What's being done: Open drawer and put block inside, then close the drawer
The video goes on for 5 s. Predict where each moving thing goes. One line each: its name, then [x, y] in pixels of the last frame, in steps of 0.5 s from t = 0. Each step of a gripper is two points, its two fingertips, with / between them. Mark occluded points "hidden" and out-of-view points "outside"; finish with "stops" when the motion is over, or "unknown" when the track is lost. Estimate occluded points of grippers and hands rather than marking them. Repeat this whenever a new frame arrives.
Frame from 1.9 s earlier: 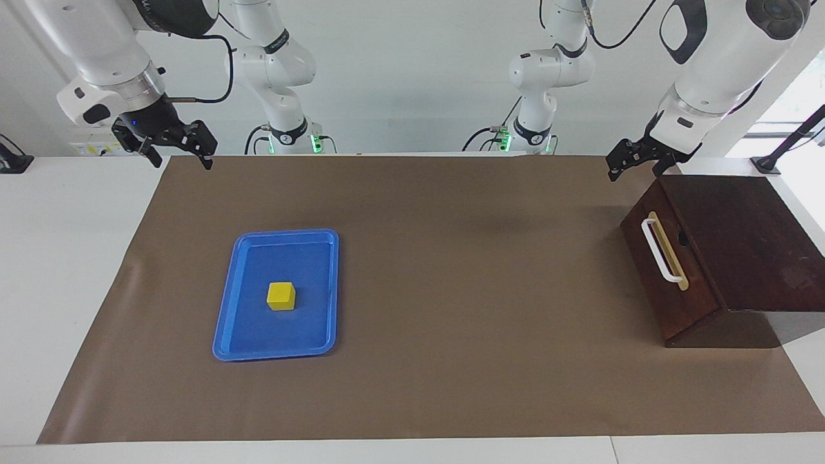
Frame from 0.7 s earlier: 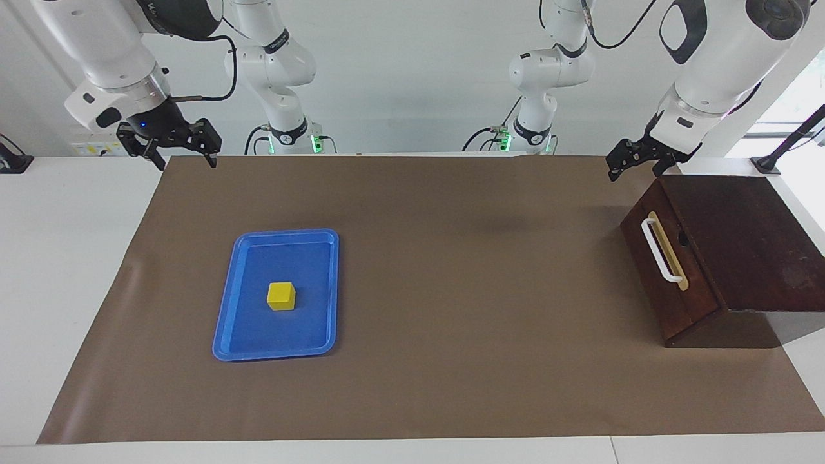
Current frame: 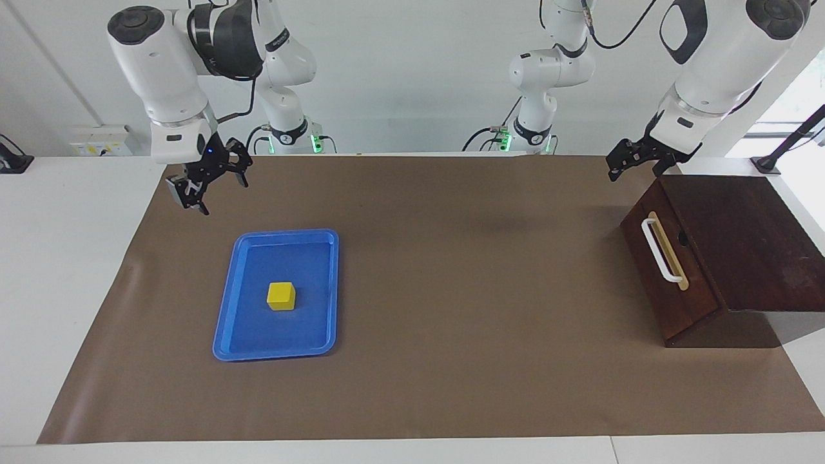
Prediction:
yellow block: [281, 296] [281, 296] [281, 296] [281, 296] [281, 296] [281, 296] [282, 295] [284, 292] [293, 285] [347, 259] [410, 234]
wooden drawer with white handle: [706, 254] [706, 254] [706, 254] [706, 254] [706, 254] [706, 254] [706, 254] [705, 254] [664, 255] [652, 257] [651, 258]
robot's left gripper: [615, 177]/[656, 172] [615, 177]/[656, 172] [615, 177]/[655, 172] [620, 196]/[661, 189] [612, 229]/[657, 222] [617, 254]/[659, 247] [625, 259]/[666, 252] [618, 264]/[657, 256] [574, 269]/[612, 259] [554, 265]/[591, 255] [564, 255]/[593, 233]
robot's right gripper: [207, 212]/[243, 186] [244, 252]/[258, 218] [256, 284]/[265, 251] [271, 299]/[276, 266] [272, 302]/[275, 270] [273, 303]/[276, 272] [274, 307]/[276, 275] [278, 303]/[280, 285] [283, 300]/[284, 282] [336, 270]/[336, 250] [409, 243]/[408, 223]

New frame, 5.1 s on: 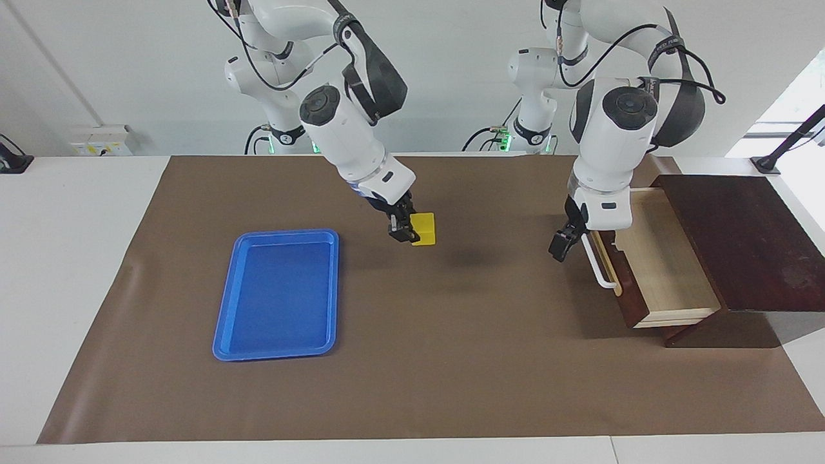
yellow block: [421, 229] [455, 215] [460, 215] [460, 215] [460, 215] [460, 215] [468, 216] [526, 218] [623, 219] [629, 227] [634, 236]
robot's left gripper: [561, 257]/[585, 232] [528, 260]/[528, 226] [501, 244]/[501, 211] [485, 230]/[485, 198] [472, 230]/[472, 201] [471, 226]/[471, 208] [472, 226]/[471, 209] [539, 227]/[535, 209] [648, 226]/[638, 208] [663, 233]/[653, 215] [653, 246]/[645, 229]
robot's right gripper: [416, 240]/[415, 221] [450, 225]/[449, 207] [456, 224]/[453, 207] [454, 225]/[452, 208] [454, 225]/[452, 208] [454, 225]/[451, 208] [454, 228]/[450, 202] [446, 231]/[444, 200] [389, 239]/[401, 204] [299, 232]/[330, 200] [205, 191]/[252, 176]

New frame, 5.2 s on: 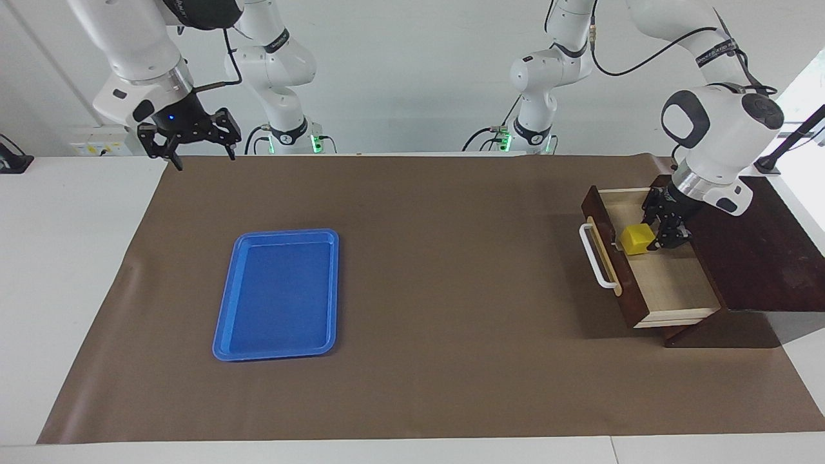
wooden drawer with white handle: [651, 258] [651, 258] [651, 258] [659, 253] [704, 254] stops
robot's left gripper: [653, 248]/[644, 230] [667, 251]/[651, 221] [594, 262]/[587, 229] [619, 265]/[610, 232] [678, 259]/[664, 227] [688, 247]/[683, 215] [637, 208]/[663, 186] [624, 189]/[661, 178] [617, 180]/[658, 177] stops
robot's right gripper: [184, 168]/[233, 158] [168, 159]/[216, 157] [162, 166]/[210, 164] stops

